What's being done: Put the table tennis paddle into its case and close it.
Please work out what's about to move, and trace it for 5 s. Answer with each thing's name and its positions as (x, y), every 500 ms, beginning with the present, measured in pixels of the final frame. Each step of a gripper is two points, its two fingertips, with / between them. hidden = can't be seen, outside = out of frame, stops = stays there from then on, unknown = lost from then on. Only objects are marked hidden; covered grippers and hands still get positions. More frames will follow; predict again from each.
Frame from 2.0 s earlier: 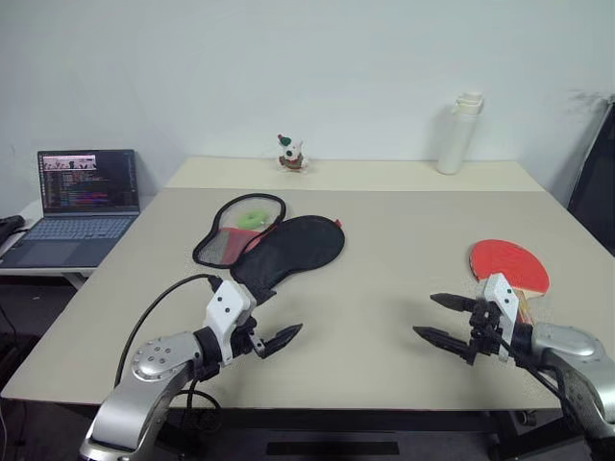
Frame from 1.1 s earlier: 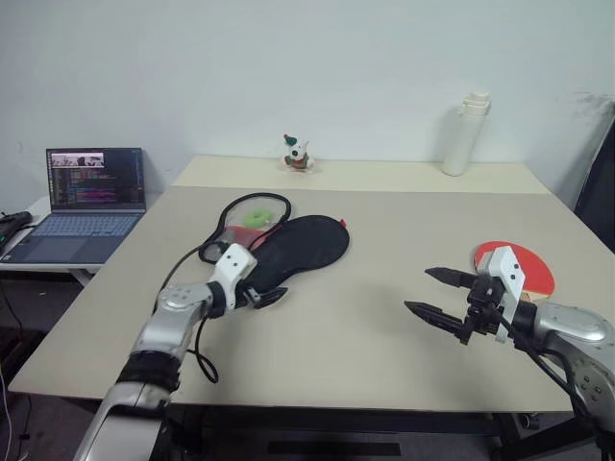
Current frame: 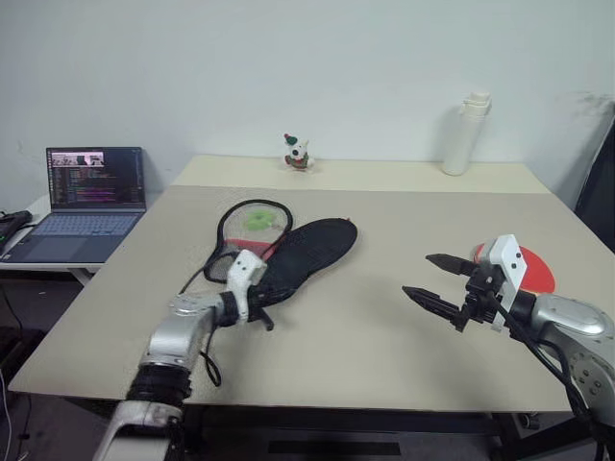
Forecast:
red and black paddle case: (280, 249) (326, 255) (326, 258) (328, 258) (327, 259) (324, 262) (346, 275) (366, 277) stops
green ring zipper pull: (259, 221) (288, 231) (288, 231) (288, 231) (288, 231) (288, 231) (304, 239) (322, 243) stops
left gripper: (294, 290)/(286, 285) (364, 291)/(357, 285) (333, 309)/(318, 290) (293, 298)/(274, 279) (293, 298)/(274, 280) (298, 302)/(279, 280) (316, 319)/(298, 295) (320, 325)/(305, 299) (321, 326)/(306, 300) (326, 326)/(312, 298) (339, 306)/(327, 275)
right gripper: (402, 287)/(426, 256) (413, 292)/(437, 262) (404, 289)/(428, 271) (370, 287)/(396, 274) (354, 292)/(374, 274) (357, 294)/(365, 287) (391, 308)/(397, 303) (420, 309)/(424, 305) (418, 299)/(433, 293) (464, 282)/(494, 262) (491, 294)/(522, 282)

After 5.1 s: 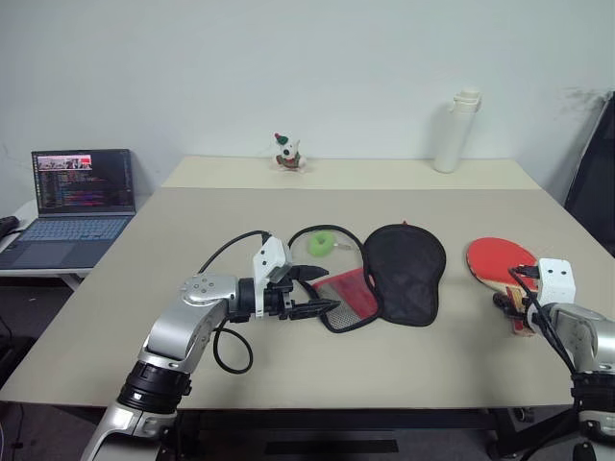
red and black paddle case: (366, 277) (366, 277) (366, 277) (366, 277) (366, 277) (366, 277) (366, 277) (366, 277) (369, 275) (392, 268) (408, 269)
red table tennis paddle: (509, 277) (503, 273) (481, 258) (434, 251) (410, 249) (403, 261) (403, 263) (403, 263) (405, 264) (416, 266) (409, 265)
green ring zipper pull: (322, 243) (322, 243) (322, 243) (322, 243) (322, 243) (322, 243) (322, 243) (322, 243) (324, 243) (334, 240) hidden
left gripper: (341, 303)/(330, 272) (335, 309)/(322, 280) (326, 317)/(312, 287) (325, 318)/(313, 288) (325, 319)/(313, 288) (326, 319)/(314, 288) (320, 316)/(310, 287) (287, 293)/(277, 282) (302, 279)/(299, 275) (356, 245)/(352, 241) (406, 230)/(403, 226)
right gripper: (494, 297)/(524, 286) (496, 294)/(517, 287) (480, 283)/(495, 277) (431, 277)/(446, 272) (406, 277)/(421, 272) (396, 285)/(414, 280) (379, 278)/(414, 267) (381, 272)/(410, 251) (384, 282)/(412, 258) (416, 283)/(442, 259) (464, 277)/(497, 260)

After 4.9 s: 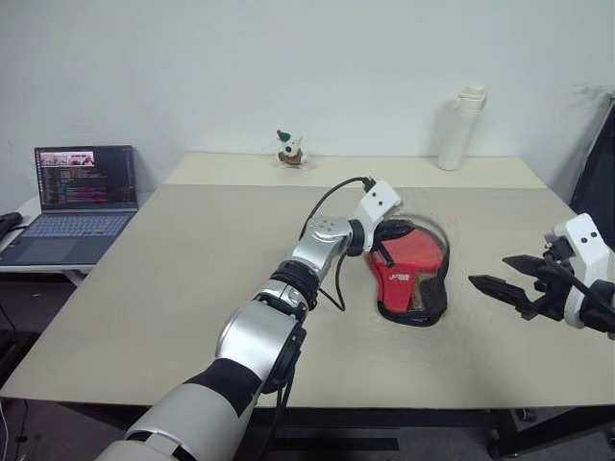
red and black paddle case: (409, 269) (403, 270) (408, 272) (401, 271) (386, 273) (359, 297) (357, 326) stops
red table tennis paddle: (409, 265) (404, 264) (408, 265) (401, 265) (384, 268) (357, 289) (356, 315) stops
green ring zipper pull: hidden (324, 242) (324, 242) (322, 243) (312, 245) (308, 249) (311, 261) stops
left gripper: (415, 228)/(412, 224) (349, 246)/(346, 242) (336, 263)/(333, 260) (328, 269)/(326, 265) (309, 302)/(308, 298) (301, 346)/(300, 342) (296, 356)/(295, 352) (299, 328)/(297, 324) (302, 300)/(299, 296) (317, 257)/(294, 237) (318, 274)/(294, 255)
right gripper: (468, 278)/(502, 259) (438, 275)/(469, 264) (426, 281)/(453, 277) (414, 283)/(422, 279) (394, 290)/(400, 284) (368, 313)/(373, 307) (366, 344)/(371, 337) (385, 327)/(397, 319) (405, 310)/(423, 301) (384, 295)/(404, 283) (380, 294)/(399, 281)

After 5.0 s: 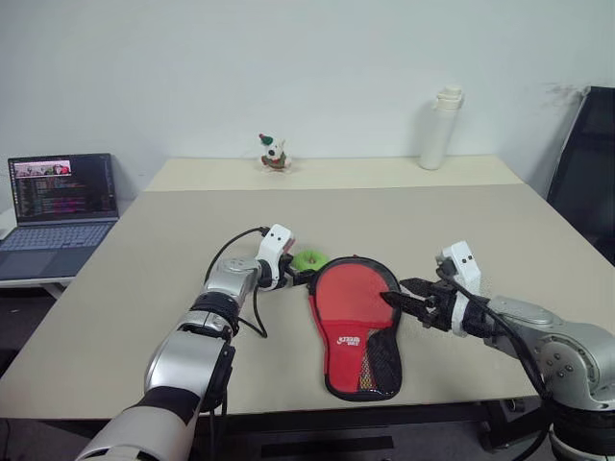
green ring zipper pull: (311, 261) (303, 259) (306, 247) (314, 231) hidden hidden hidden (401, 273) stops
left gripper: (318, 274)/(294, 255) (307, 269)/(301, 263) (308, 256)/(302, 250) (314, 240)/(308, 236) (362, 255)/(357, 253) (393, 270)/(389, 266) (403, 277)/(400, 273) (414, 250)/(397, 242) (383, 242)/(362, 232) (367, 292)/(358, 269) (367, 317)/(361, 292)
right gripper: (380, 294)/(399, 281) (326, 296)/(346, 280) (327, 307)/(347, 292) (328, 316)/(348, 301) (324, 328)/(345, 309) (326, 331)/(346, 311) (326, 331)/(346, 312) (324, 332)/(345, 313) (341, 320)/(361, 305) (377, 277)/(400, 266) (373, 264)/(397, 249)

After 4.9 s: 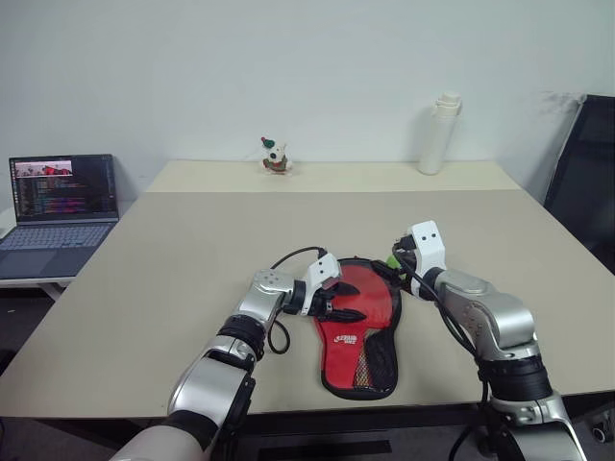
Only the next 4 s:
red and black paddle case: (357, 327) (359, 327) (361, 327) (364, 328) (367, 330) stops
red table tennis paddle: (357, 317) (358, 317) (360, 318) (363, 319) (366, 320) stops
green ring zipper pull: (401, 273) (404, 271) (408, 270) (416, 316) (413, 376) (410, 436) (402, 444) (401, 439) (398, 441)
left gripper: (367, 317)/(360, 292) (369, 317)/(362, 292) (371, 318)/(364, 293) (376, 319)/(369, 294) (382, 321)/(374, 296) (388, 323)/(380, 298) (391, 323)/(382, 298) stops
right gripper: (370, 263)/(396, 248) (384, 268)/(402, 255) (397, 272)/(407, 263) (410, 322)/(418, 311) (414, 381)/(419, 371) (417, 440)/(421, 432) (410, 448)/(414, 435) (405, 443)/(408, 421) (402, 441)/(404, 415)

